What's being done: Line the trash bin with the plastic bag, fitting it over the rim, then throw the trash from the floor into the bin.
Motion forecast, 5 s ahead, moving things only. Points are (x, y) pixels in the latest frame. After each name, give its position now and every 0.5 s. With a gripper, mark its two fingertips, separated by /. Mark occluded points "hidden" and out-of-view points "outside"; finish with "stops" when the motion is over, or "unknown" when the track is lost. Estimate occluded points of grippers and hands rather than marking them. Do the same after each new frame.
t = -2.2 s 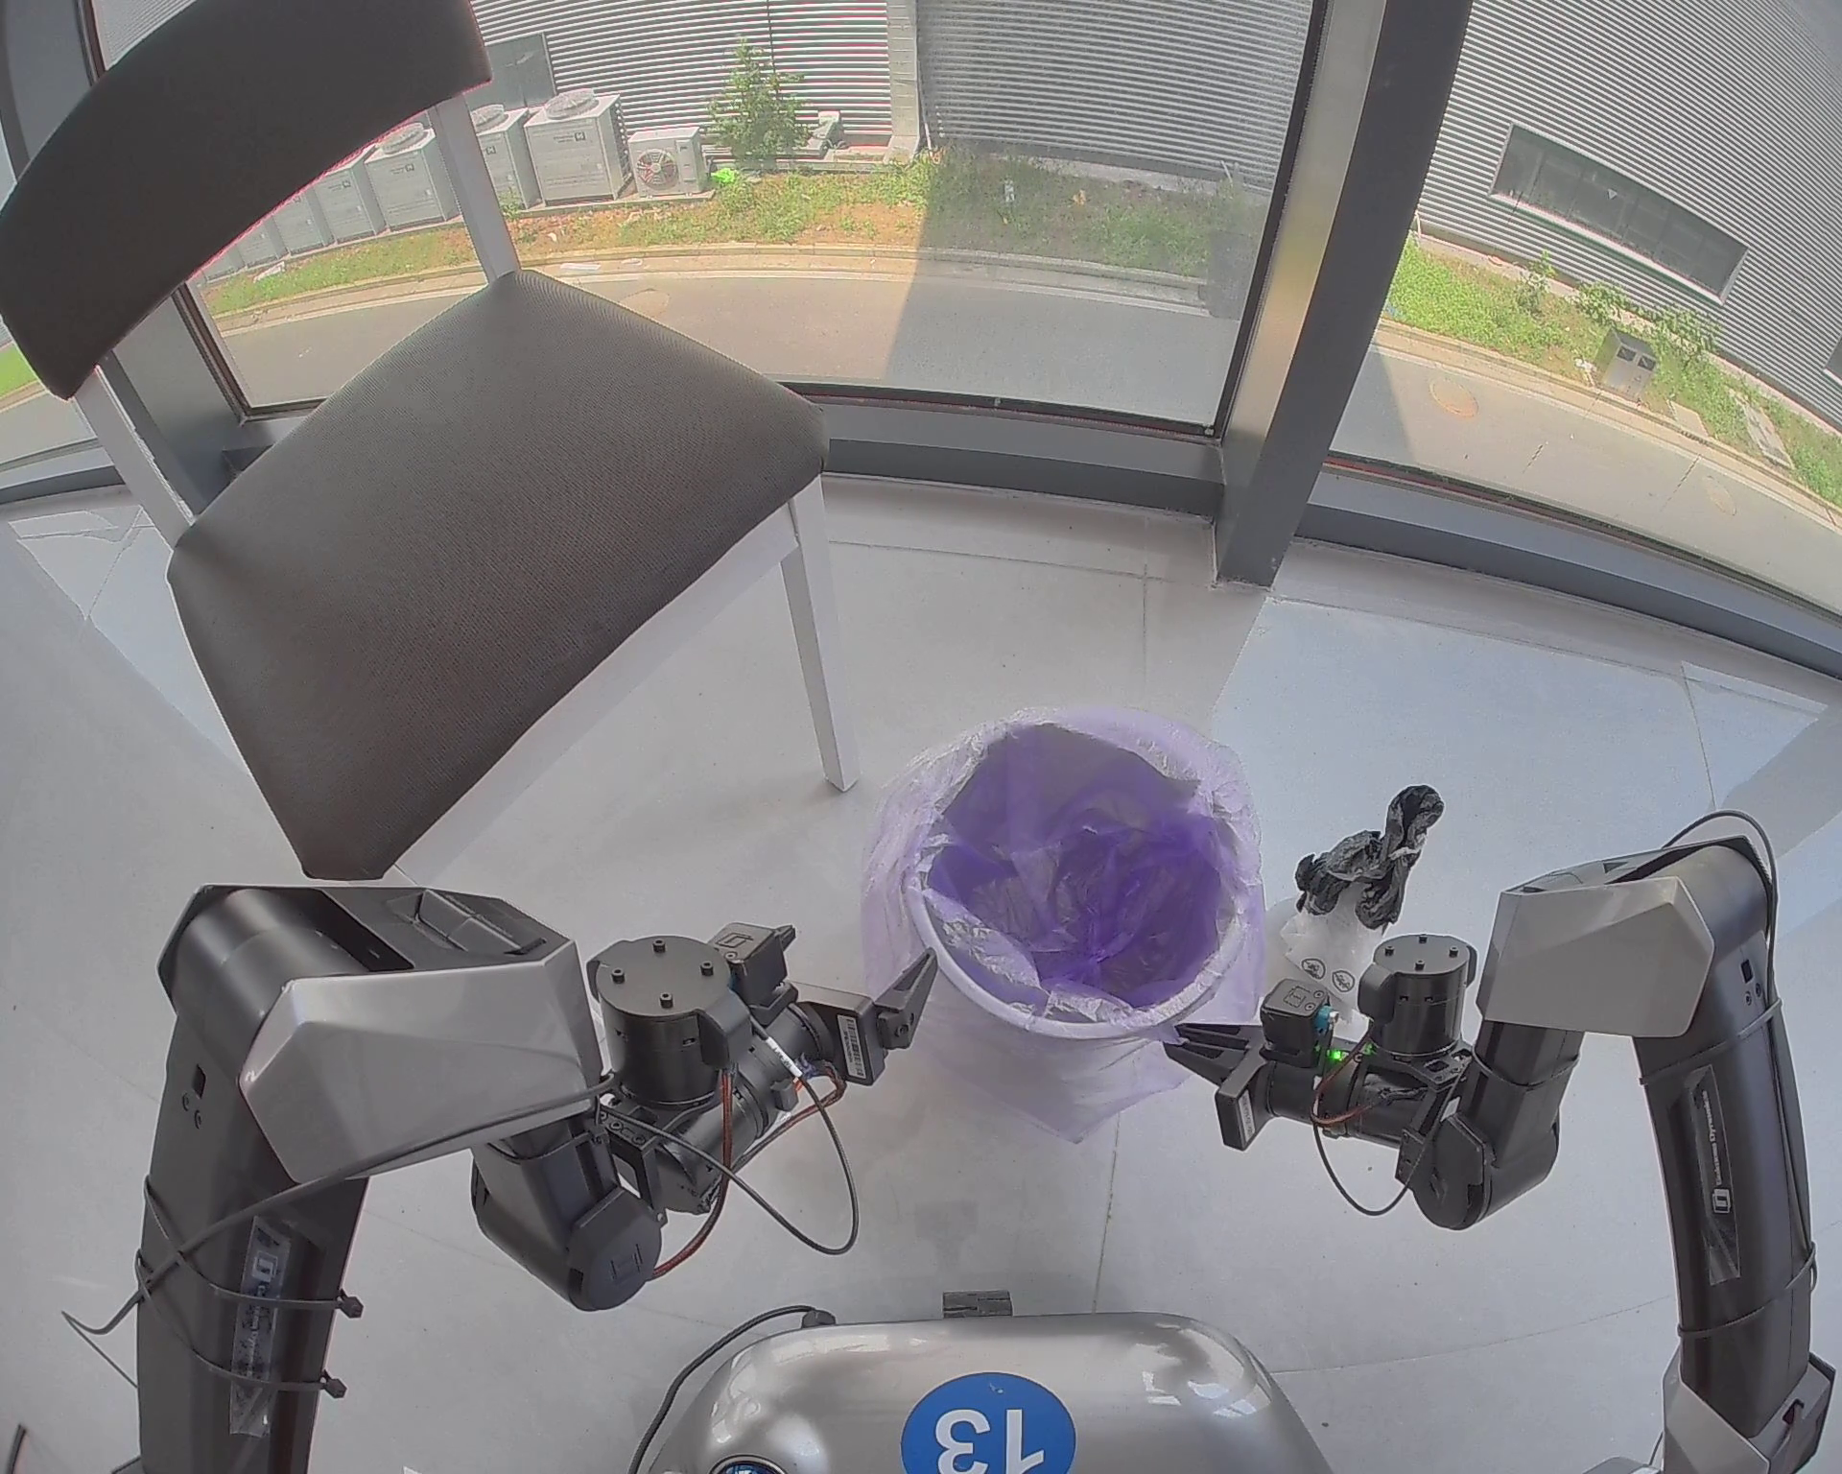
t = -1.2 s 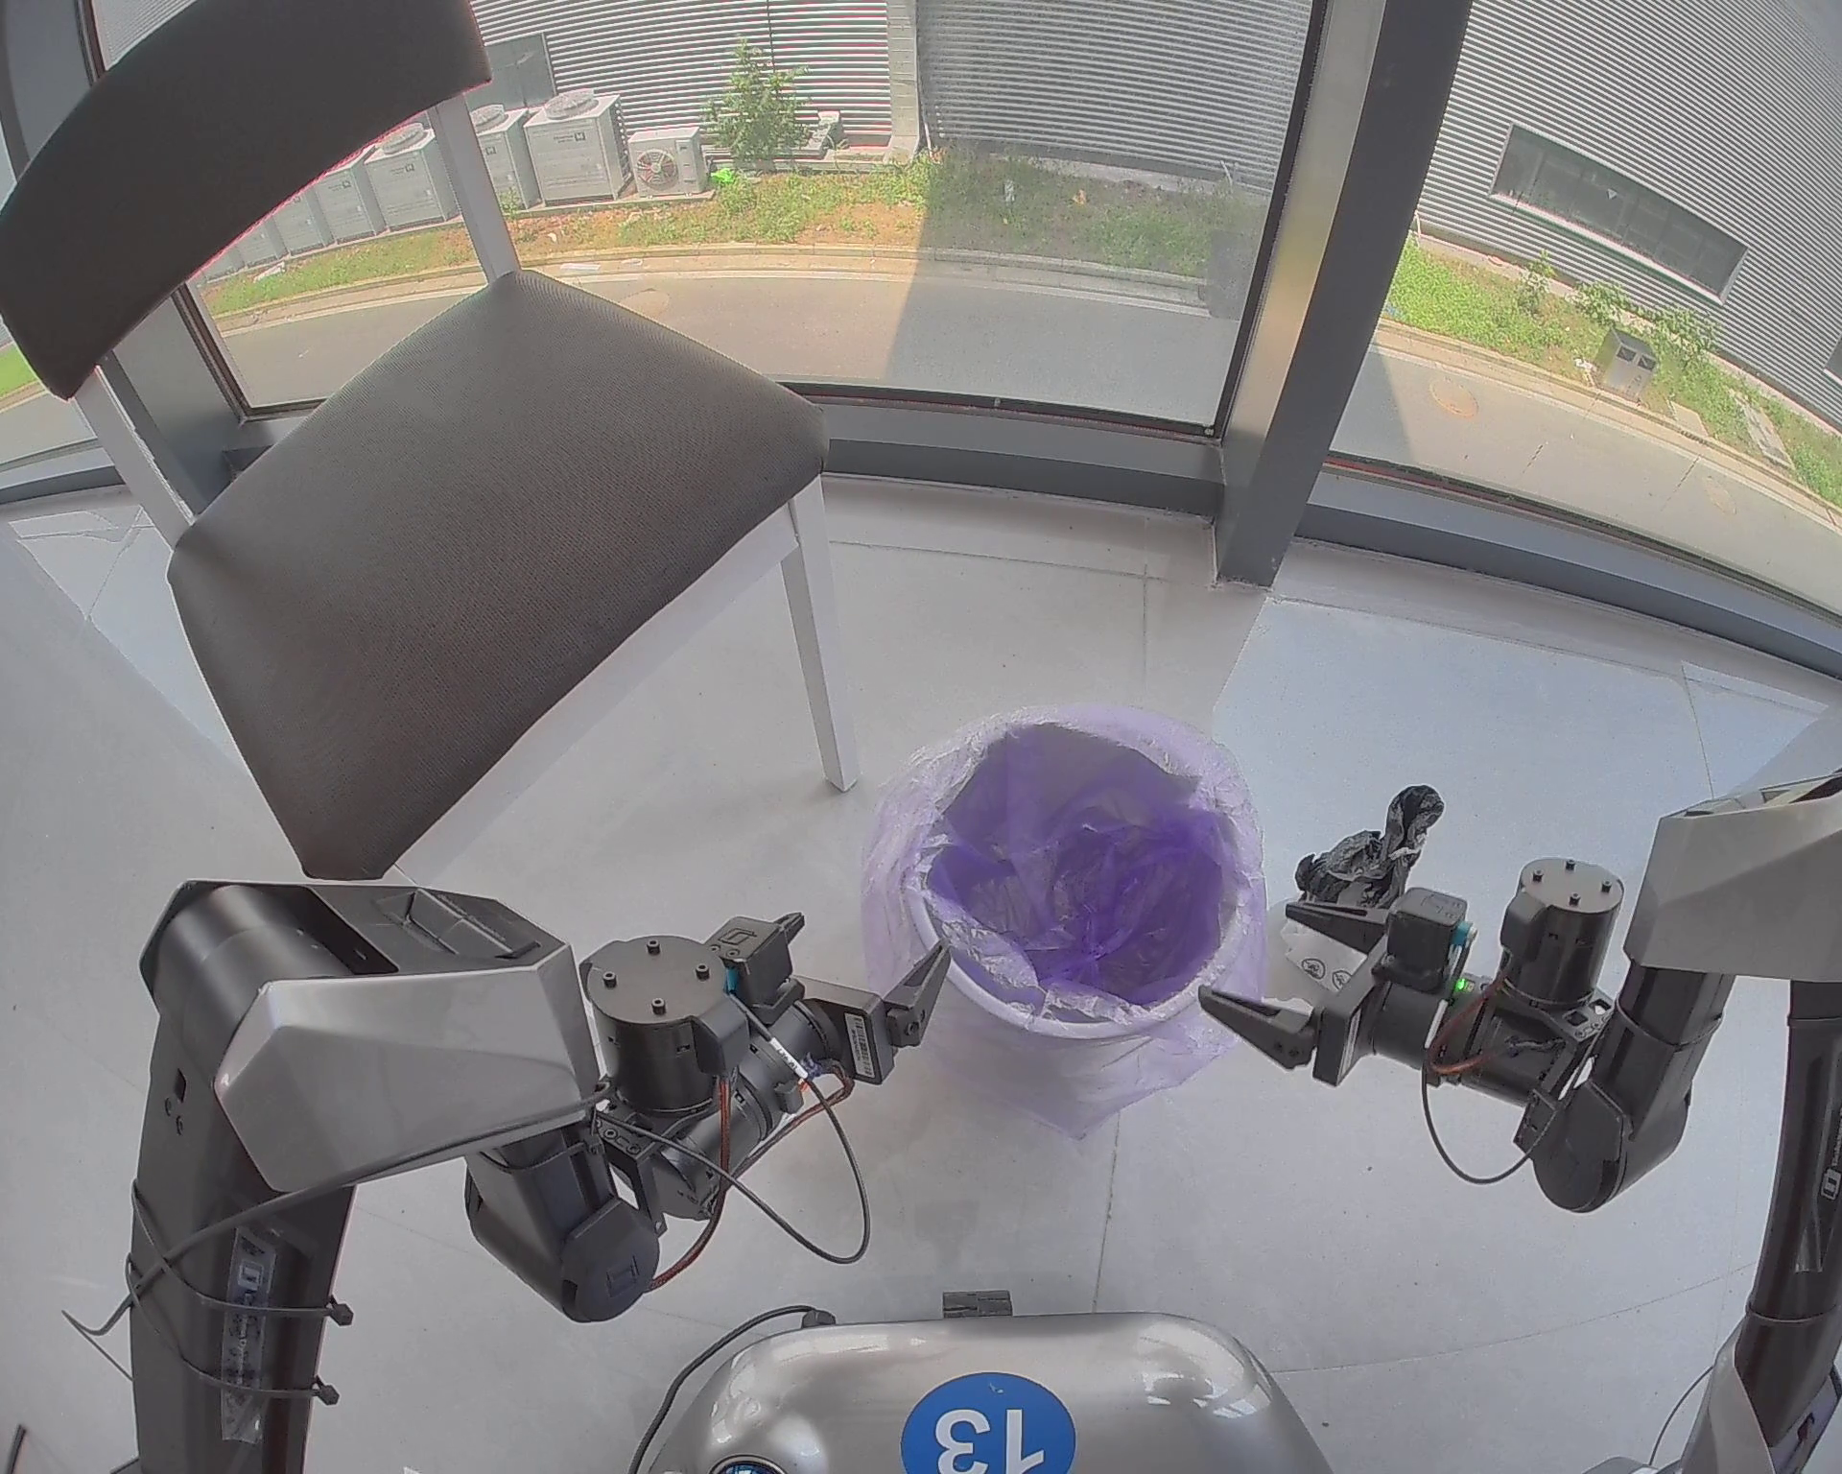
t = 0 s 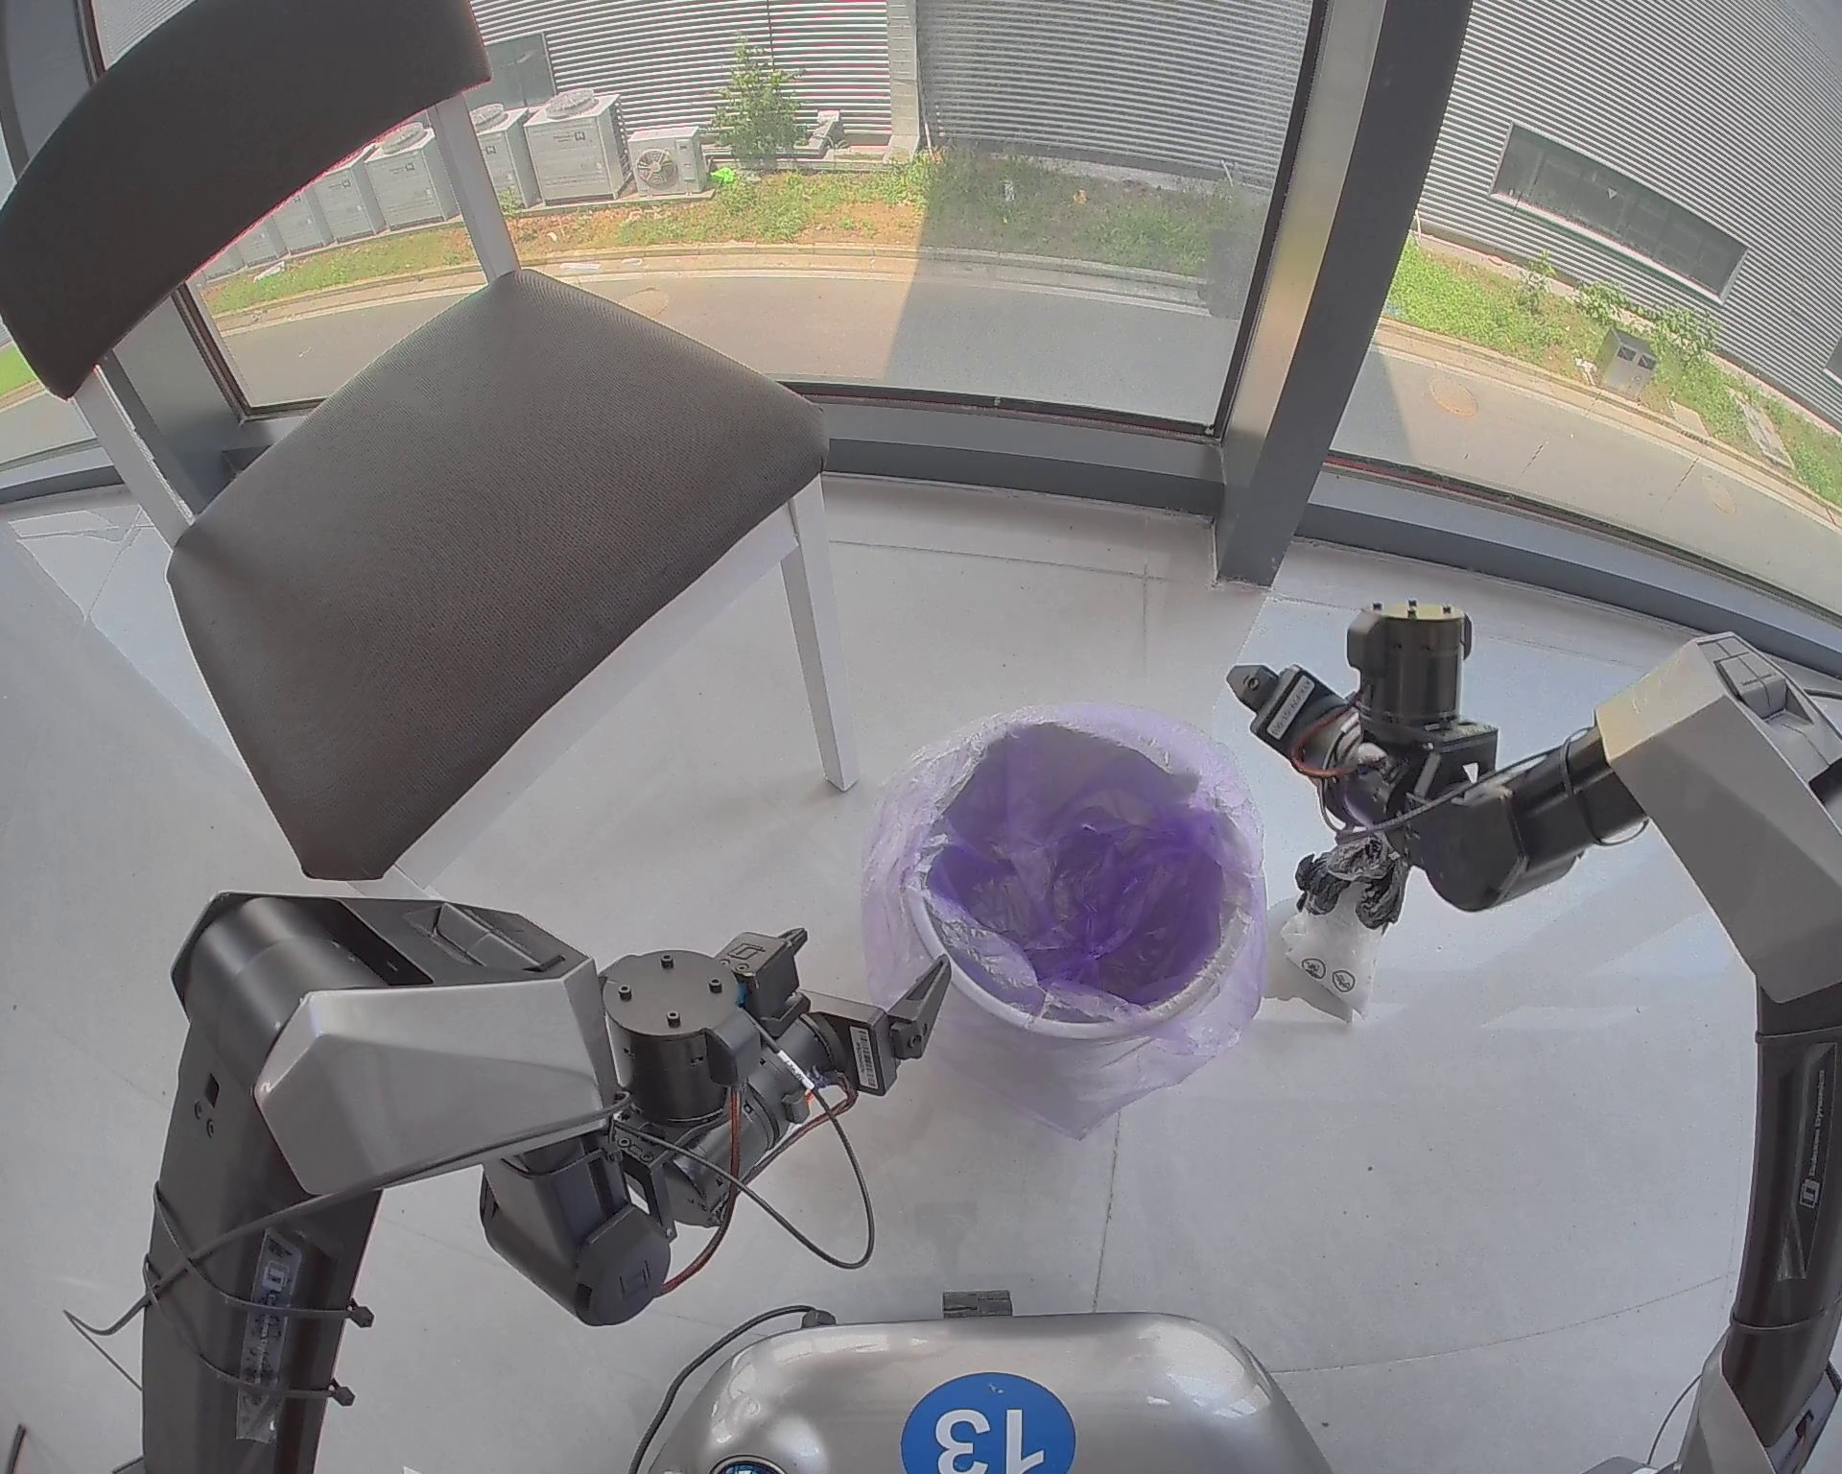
white trash bin: (1068, 907) (1068, 907) (1068, 907) (1069, 908) (1070, 909) (1056, 917) (1033, 927) stops
purple plastic bag: (1068, 907) (1068, 907) (1068, 907) (1069, 910) (1070, 913) (1057, 922) (1036, 933) stops
robot's left gripper: (811, 942)/(947, 973) (808, 941)/(943, 972) (806, 940)/(942, 970) (806, 939)/(941, 970) (807, 944)/(943, 974) (809, 953)/(943, 984) (810, 956)/(943, 987) (809, 956)/(942, 986) (811, 951)/(946, 982) (807, 952)/(948, 987) (773, 920)/(932, 980)
robot's right gripper: (1235, 665)/(1328, 742) (1175, 662)/(1273, 746) (1161, 704)/(1259, 782) (1209, 746)/(1214, 750) (1238, 757)/(1242, 761) (1239, 780)/(1243, 784) (1234, 804)/(1238, 808) (1232, 832)/(1237, 836) (1213, 796)/(1307, 859) (1262, 758)/(1365, 821) (1326, 736)/(1444, 769)

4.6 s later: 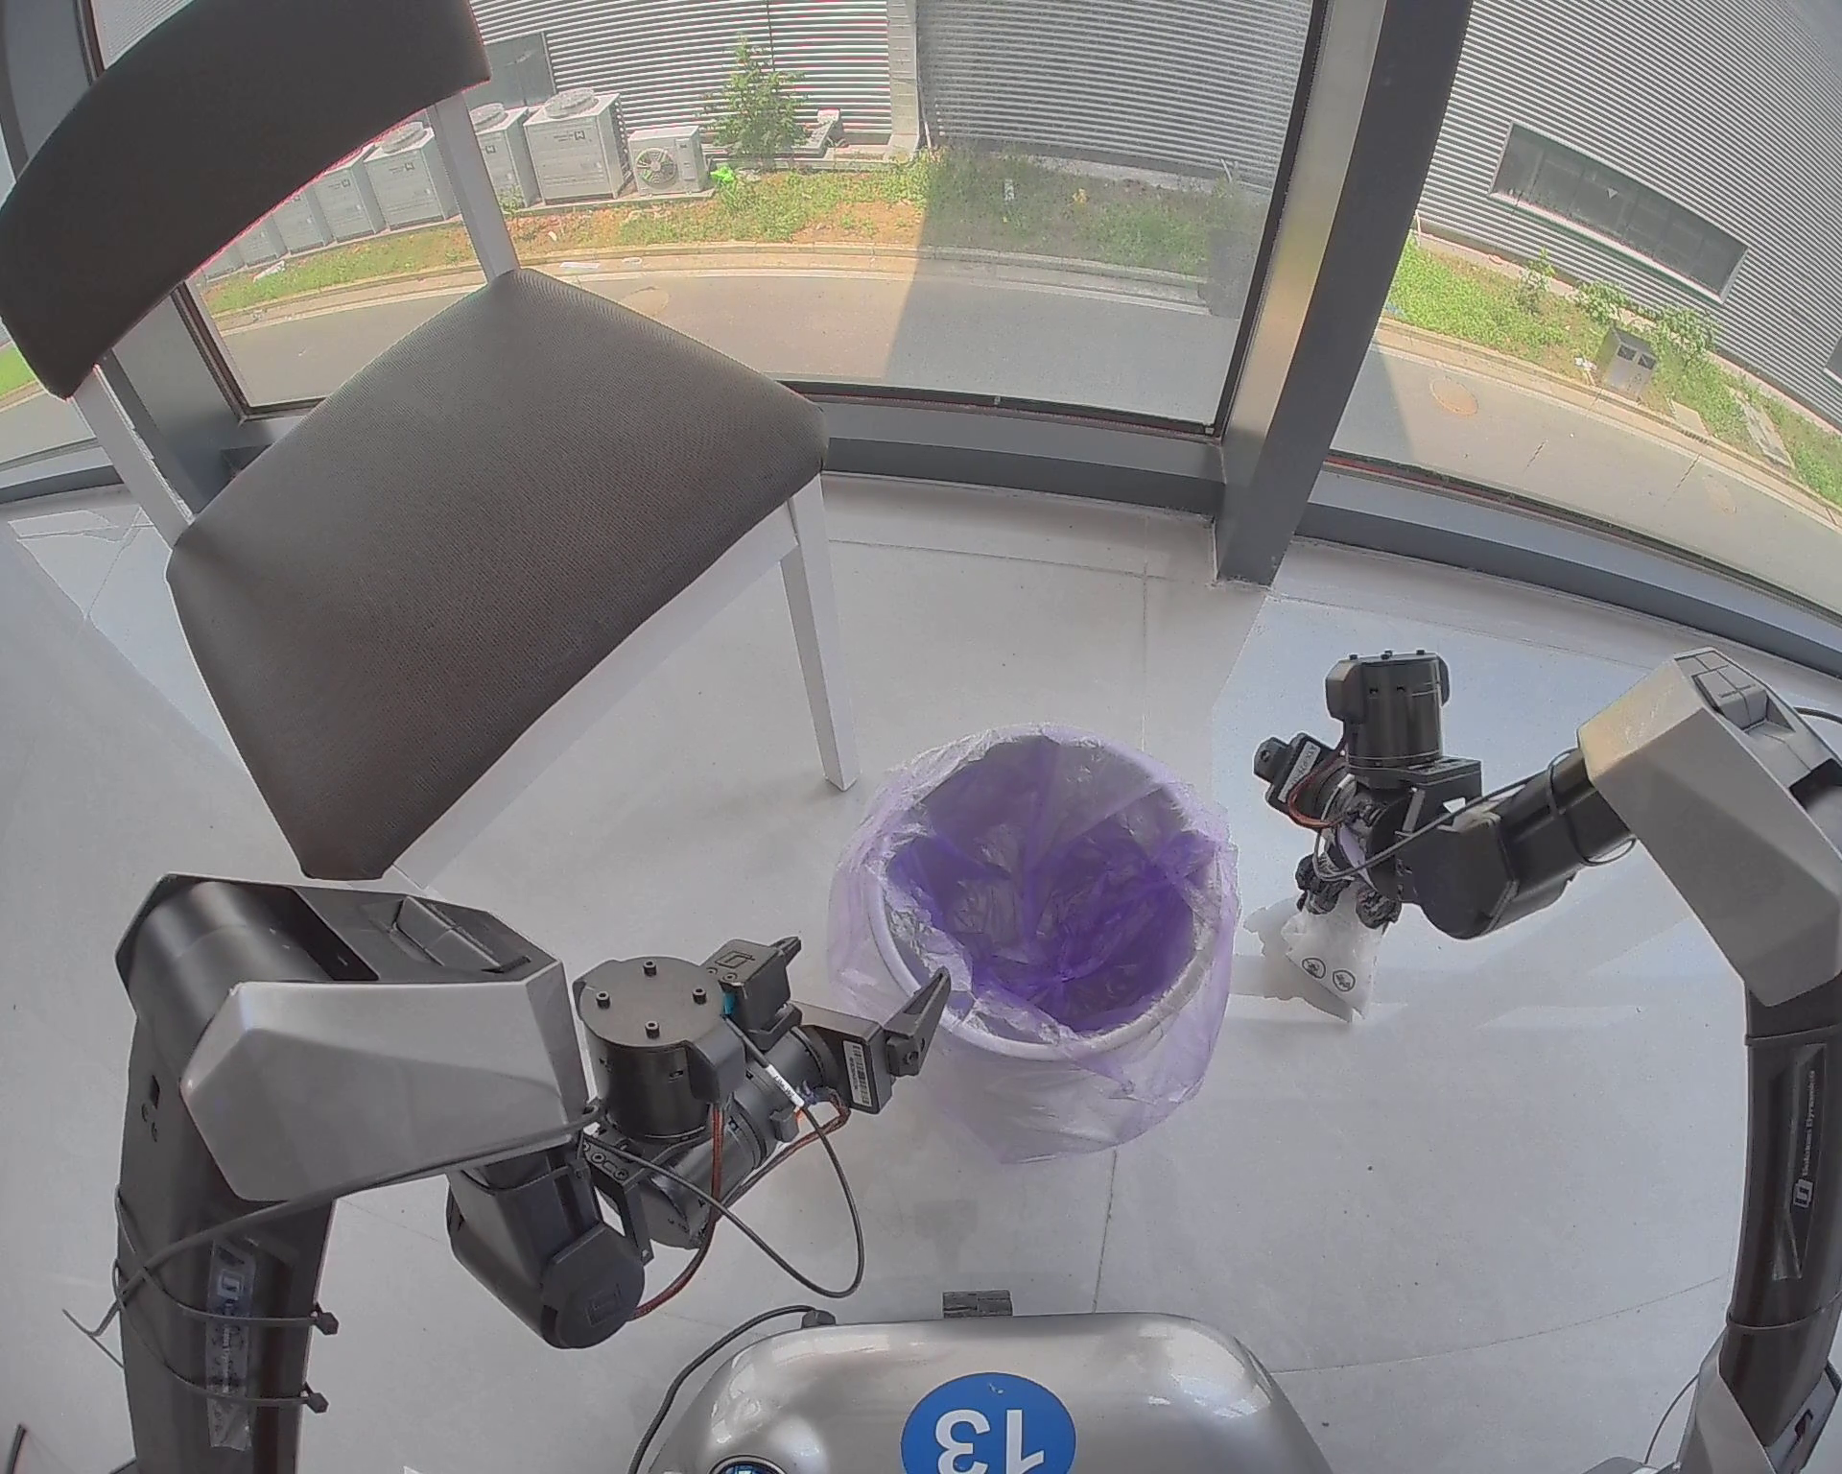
crumpled black and white trash: (1347, 907) (1347, 907) (1348, 907) (1349, 907) (1357, 907) (1367, 909) (1375, 914) (1381, 918) (1382, 915) (1384, 904) (1387, 887)
robot's left gripper: (799, 949)/(942, 986) (769, 915)/(932, 983) (758, 864)/(936, 945) (752, 839)/(936, 924) (747, 830)/(935, 914) (752, 835)/(940, 924) (752, 840)/(941, 930) (762, 853)/(950, 947) (762, 853)/(950, 950) (773, 865)/(963, 975) (786, 882)/(974, 998)
robot's right gripper: (1271, 742)/(1376, 803) (1338, 746)/(1454, 776) (1346, 813)/(1450, 838) (1329, 826)/(1424, 859) (1337, 844)/(1421, 891) (1344, 861)/(1422, 915) (1365, 872)/(1400, 897) (1379, 884)/(1385, 888) (1380, 865)/(1386, 869) (1380, 857)/(1385, 861) (1382, 834)/(1387, 838)

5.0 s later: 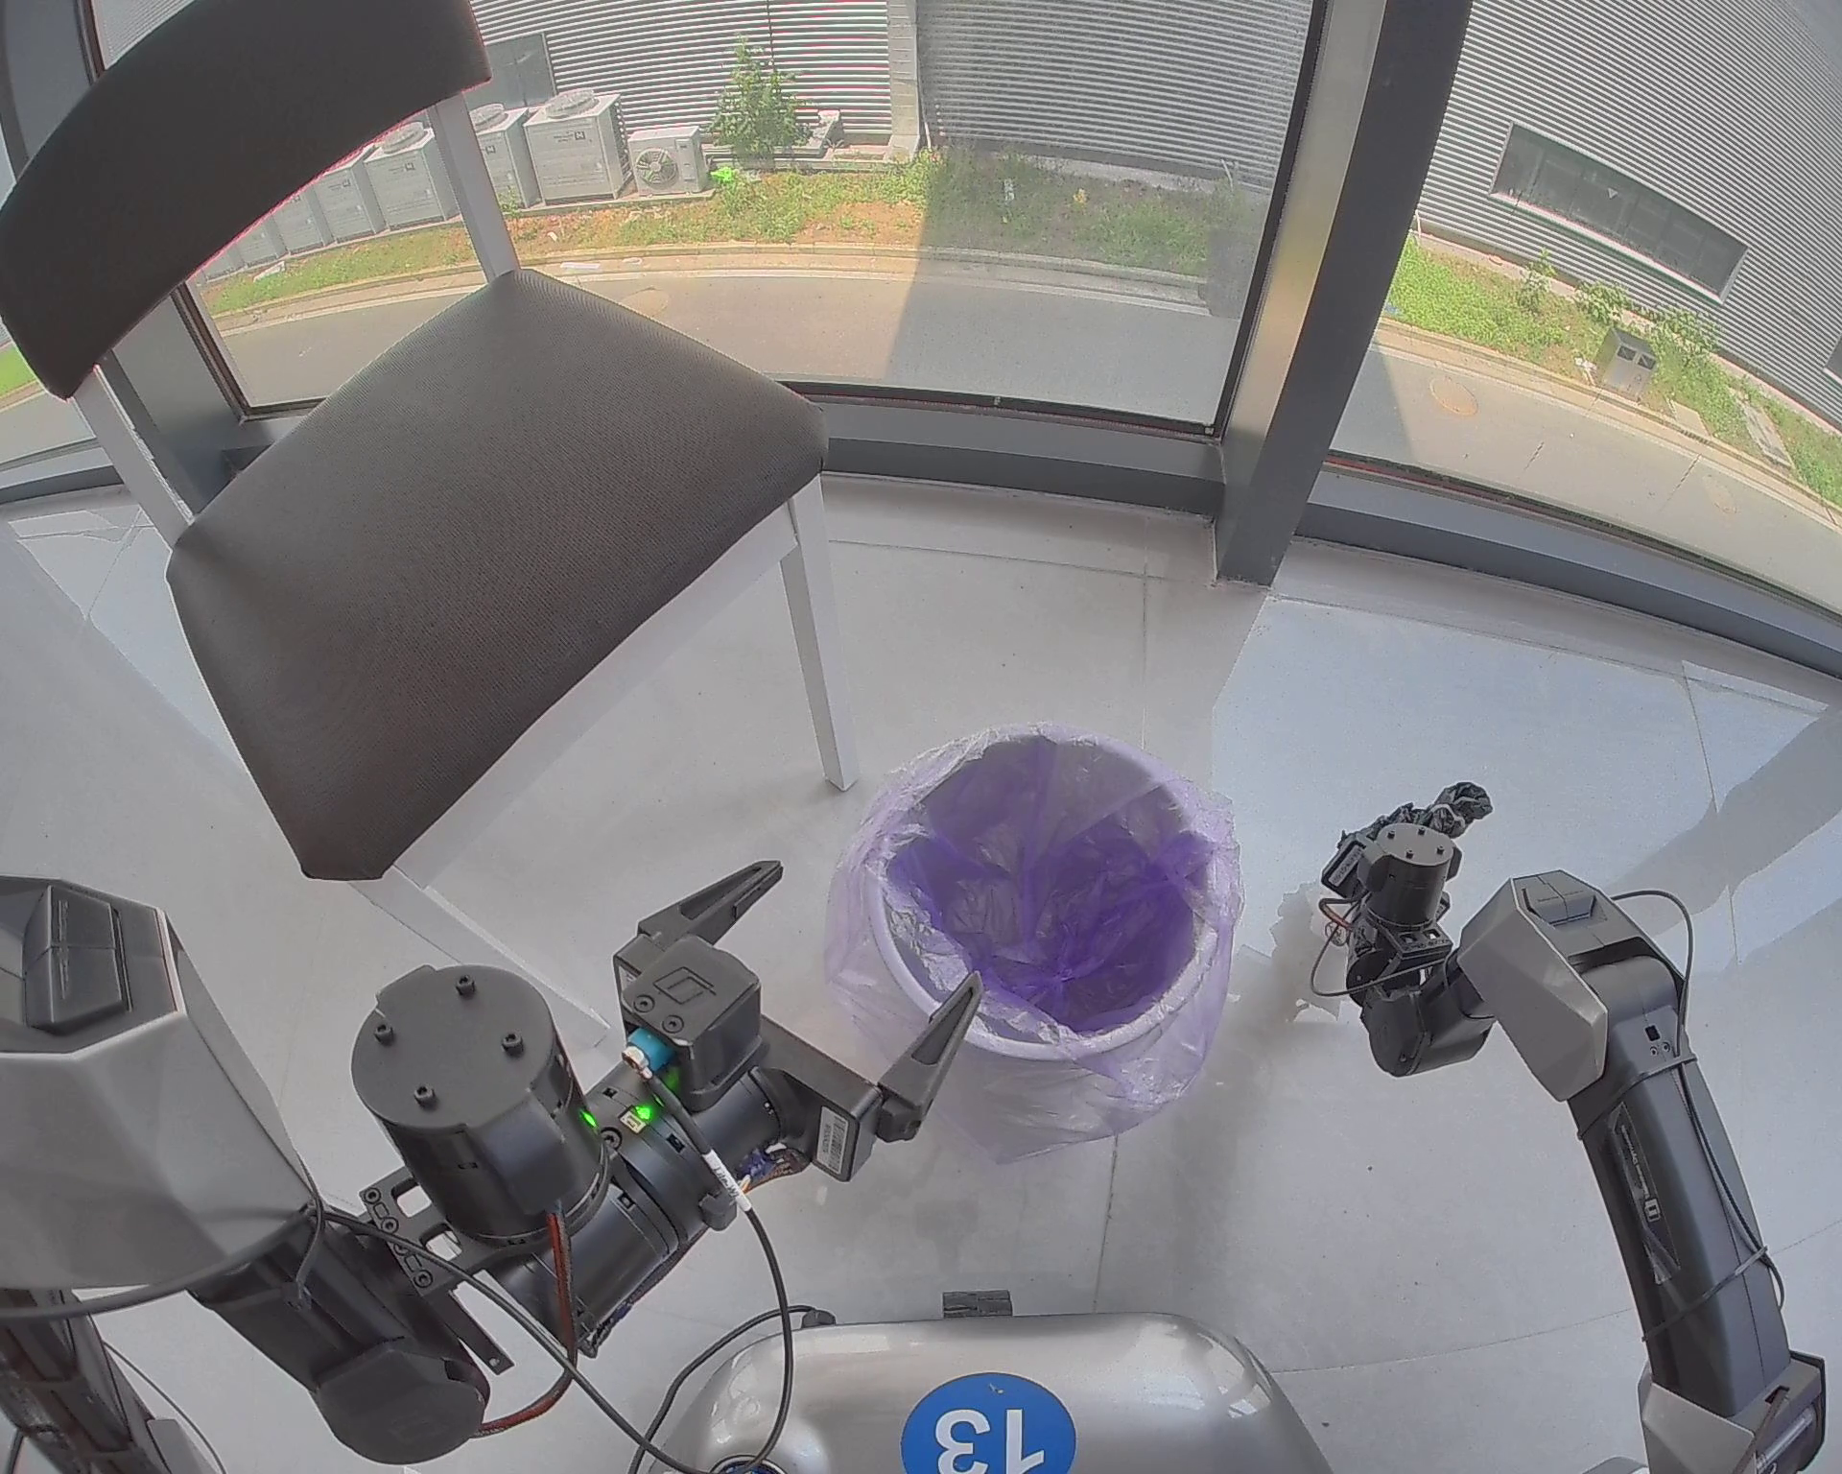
crumpled black and white trash: (1387, 887) (1402, 820) (1356, 685) (1216, 730) (1088, 774) (1082, 792) (1075, 829) (1067, 862) (1060, 880) (1035, 899) (1022, 909)
robot's right gripper: (1382, 834)/(1387, 838) (1400, 760)/(1406, 764) (1335, 628)/(1343, 633) (1145, 687)/(1155, 691) (1069, 733)/(1078, 737) (1055, 757)/(1065, 759) (1058, 791)/(1067, 794) (1046, 846)/(1054, 848) (1035, 868)/(1043, 869) (976, 862)/(1098, 881) (986, 838)/(1110, 855)

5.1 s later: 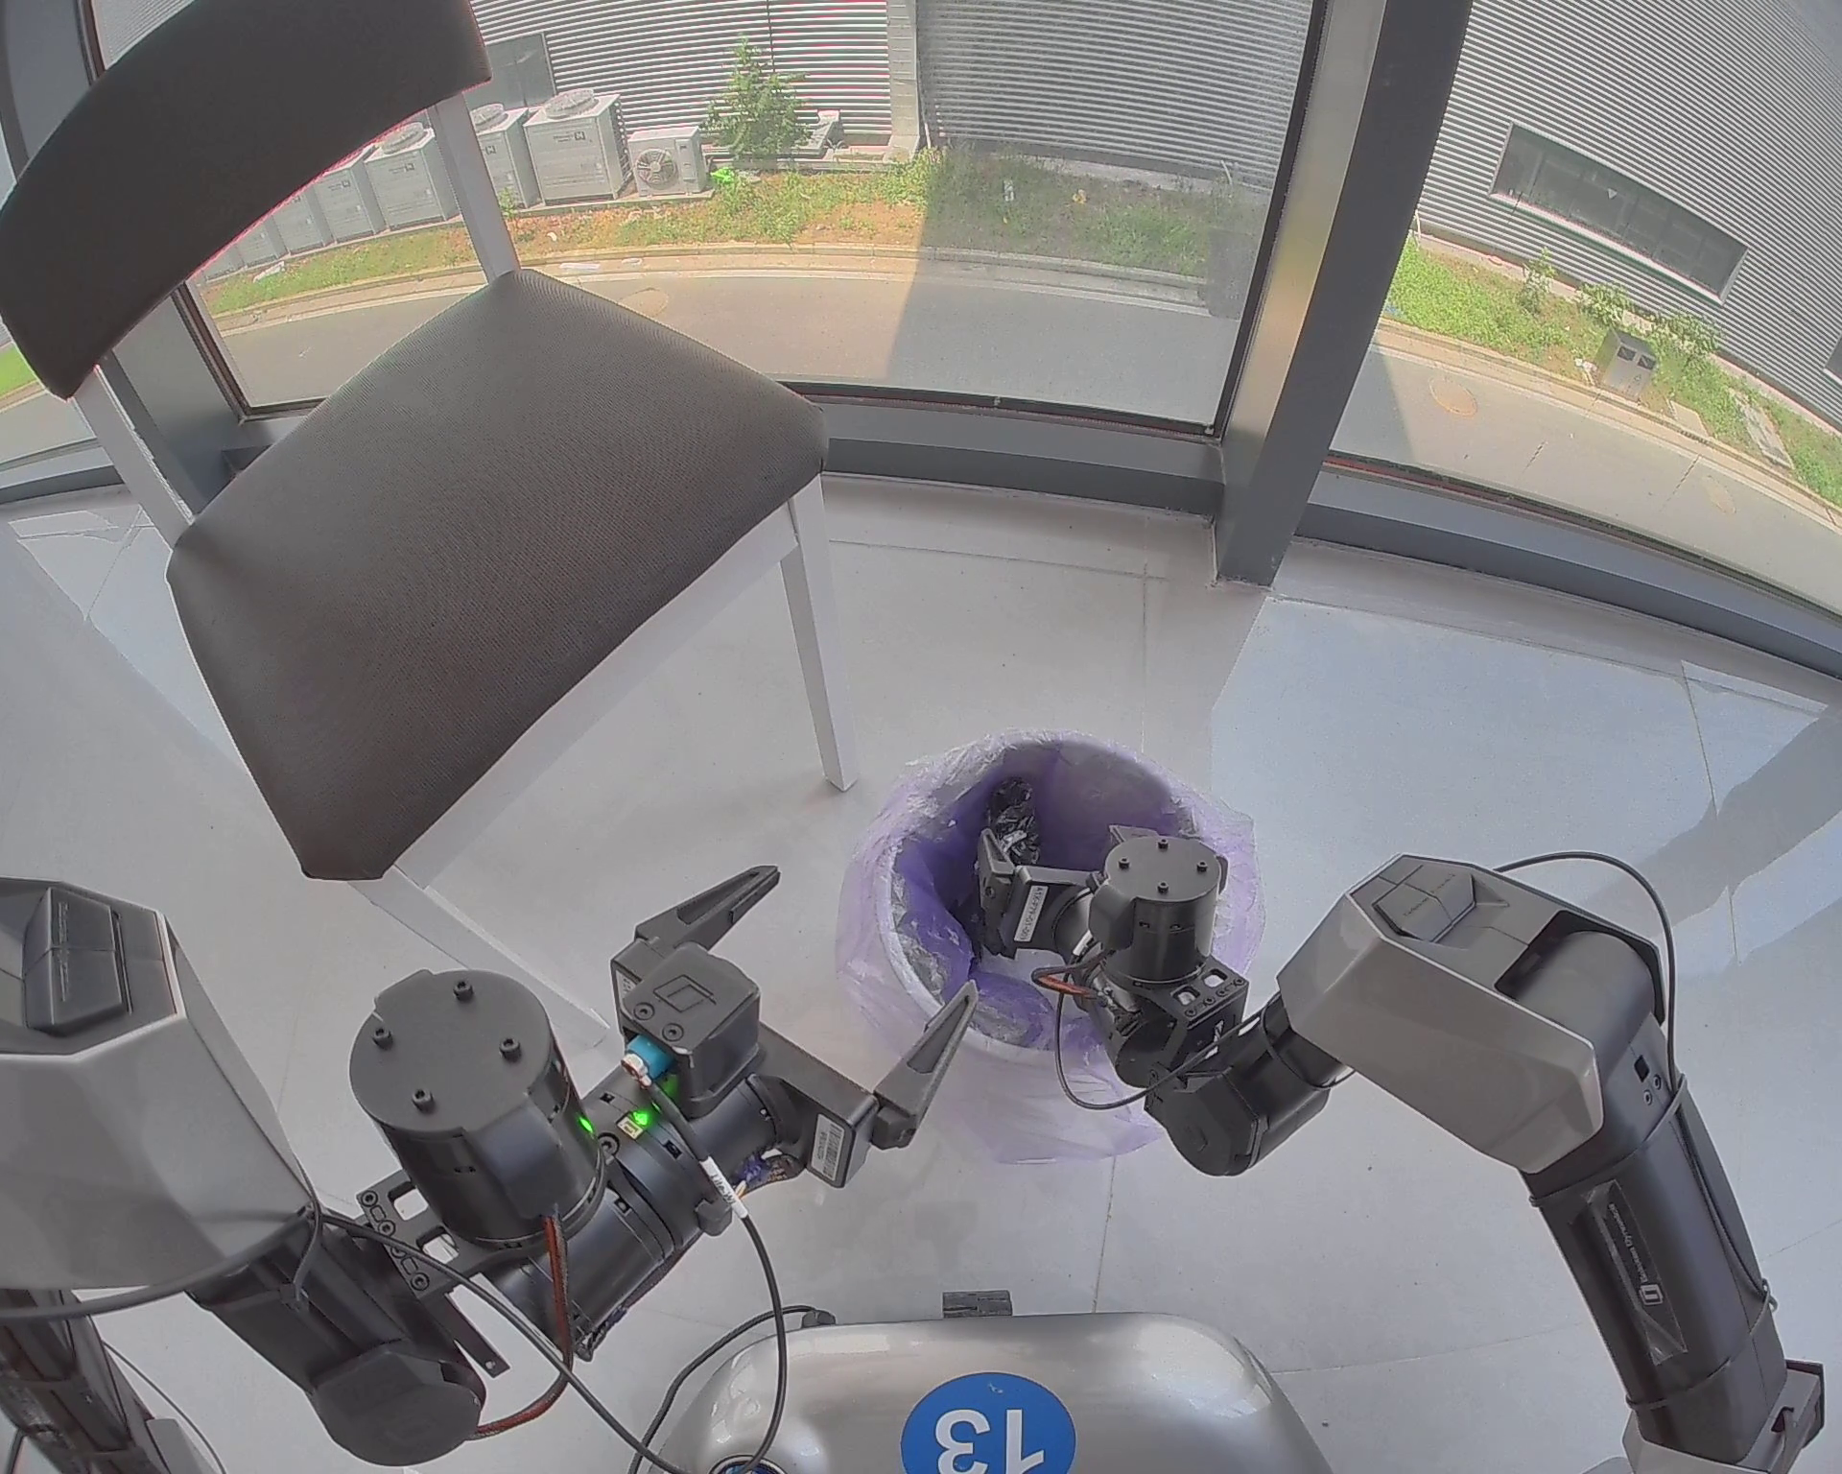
robot's left gripper: (782, 887)/(968, 1005) (786, 873)/(979, 996) (755, 803)/(961, 920) (668, 621)/(874, 684) (494, 504)/(681, 528) (344, 403)/(523, 401) (153, 271)/(313, 215) outside/(30, 205) outside stops
robot's right gripper: (990, 831)/(1115, 848) (1019, 783)/(1152, 793) (1074, 731)/(1215, 741) (1207, 648)/(1349, 661) (1424, 556)/(1557, 582) (1573, 460)/(1697, 501) (1678, 270)/(1797, 341) outside outside stops

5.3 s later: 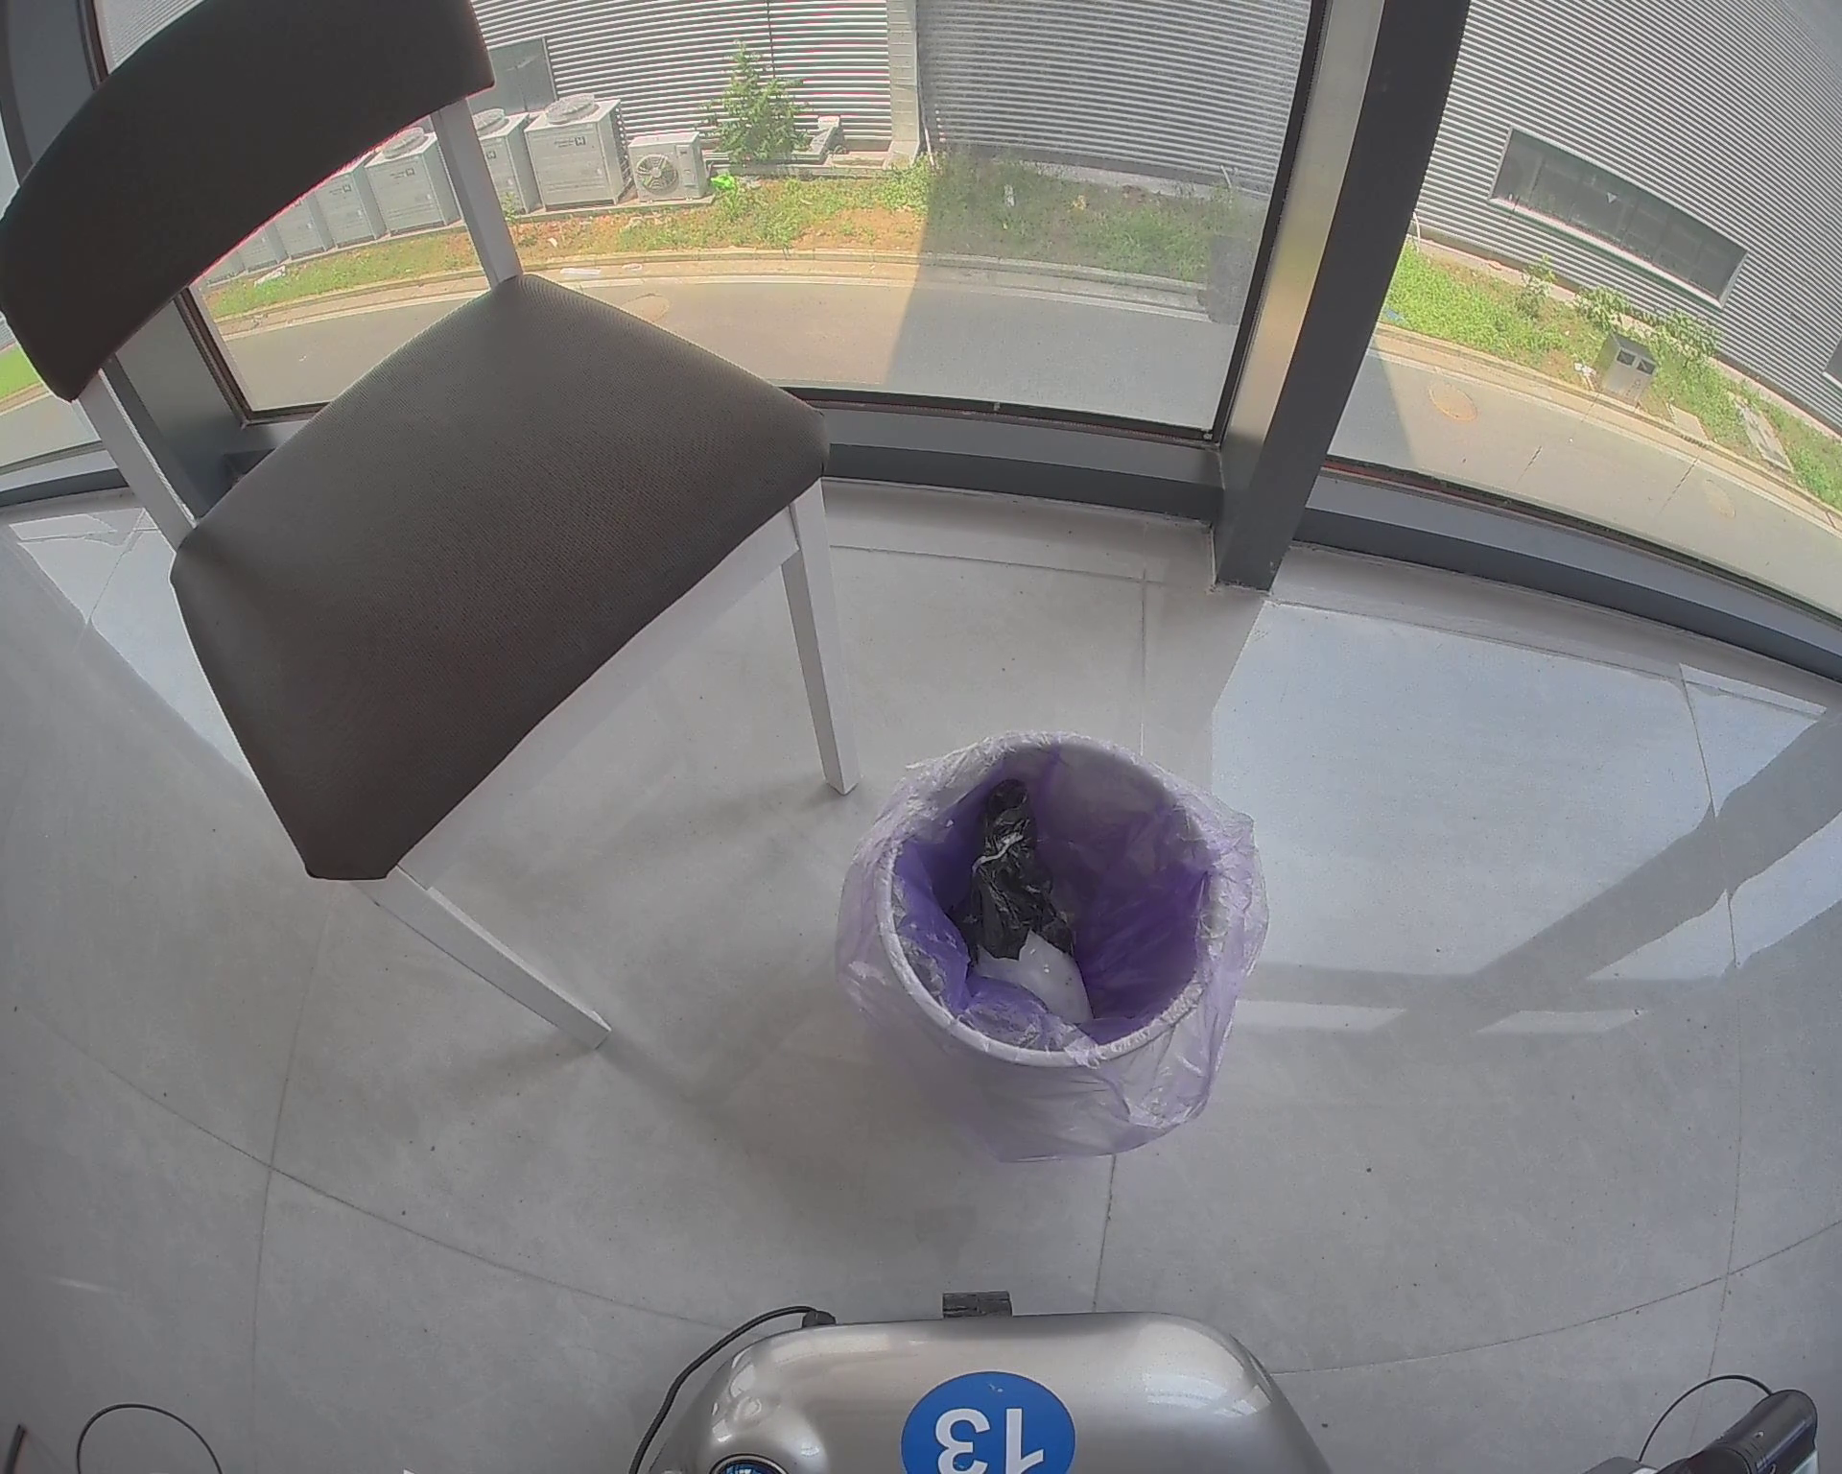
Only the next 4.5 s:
robot's left gripper: outside outside outside outside outside (14, 1175)/(138, 1264) (108, 1237)/(244, 1317) stops
robot's right gripper: outside outside outside outside outside (1816, 1173)/outside (1733, 1239)/(1832, 1170) stops

